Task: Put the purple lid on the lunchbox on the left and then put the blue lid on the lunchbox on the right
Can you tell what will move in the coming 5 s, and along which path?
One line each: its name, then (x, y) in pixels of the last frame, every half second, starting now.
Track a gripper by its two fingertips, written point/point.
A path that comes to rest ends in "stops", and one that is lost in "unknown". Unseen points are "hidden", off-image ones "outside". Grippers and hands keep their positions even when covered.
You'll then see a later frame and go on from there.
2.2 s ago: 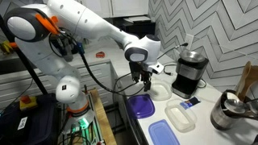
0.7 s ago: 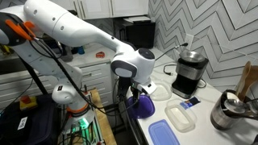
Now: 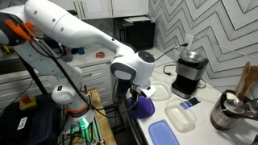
purple lid: (141, 106) (141, 106) (141, 106) (141, 106) (141, 106) (141, 106) (141, 106) (139, 106) (136, 105) (132, 104) (136, 99)
gripper: (133, 109)/(133, 96) (131, 114)/(132, 101) (131, 119)/(132, 105) (132, 120)/(134, 106) (131, 120)/(134, 106) (131, 119)/(133, 111) (131, 120)/(133, 113) (132, 118)/(132, 116) (132, 118)/(133, 116) (130, 115)/(131, 113) (125, 108)/(126, 107)

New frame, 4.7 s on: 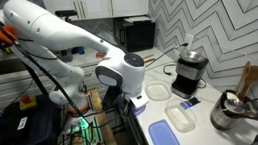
purple lid: (131, 104) (139, 97) (146, 90) (154, 83) (156, 85) (158, 86) (158, 86) stops
gripper: (128, 113)/(128, 112) (127, 105)/(128, 104) (140, 98)/(141, 97) (151, 94)/(151, 92) (154, 94)/(155, 93) (153, 94)/(153, 93) (153, 95)/(153, 95) stops

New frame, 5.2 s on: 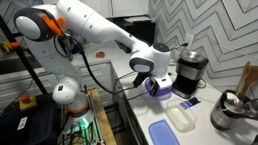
gripper: (154, 97)/(154, 95) (153, 98)/(156, 91) (153, 100)/(157, 89) (148, 106)/(152, 94) (148, 106)/(152, 93) (146, 119)/(151, 103) (144, 138)/(149, 118) outside/(153, 129) outside/(158, 136) outside/(160, 139) outside/(162, 137)

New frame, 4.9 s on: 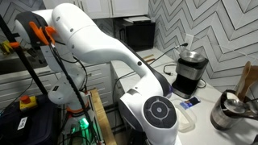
gripper: outside/(162, 137) outside/(164, 138) outside/(164, 143) outside outside outside (160, 143)/(161, 142) (164, 131)/(165, 129) (171, 119)/(172, 118) (179, 123)/(179, 121) (182, 124)/(182, 122)

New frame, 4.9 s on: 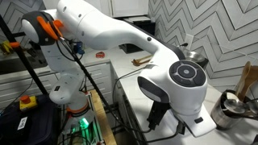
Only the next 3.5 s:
gripper: (182, 124)/(182, 123) (182, 124)/(183, 122) (183, 125)/(183, 123) (183, 124)/(183, 122) (182, 125)/(182, 123) (182, 126)/(183, 122) (184, 127)/(185, 112) (177, 116)/(176, 98)

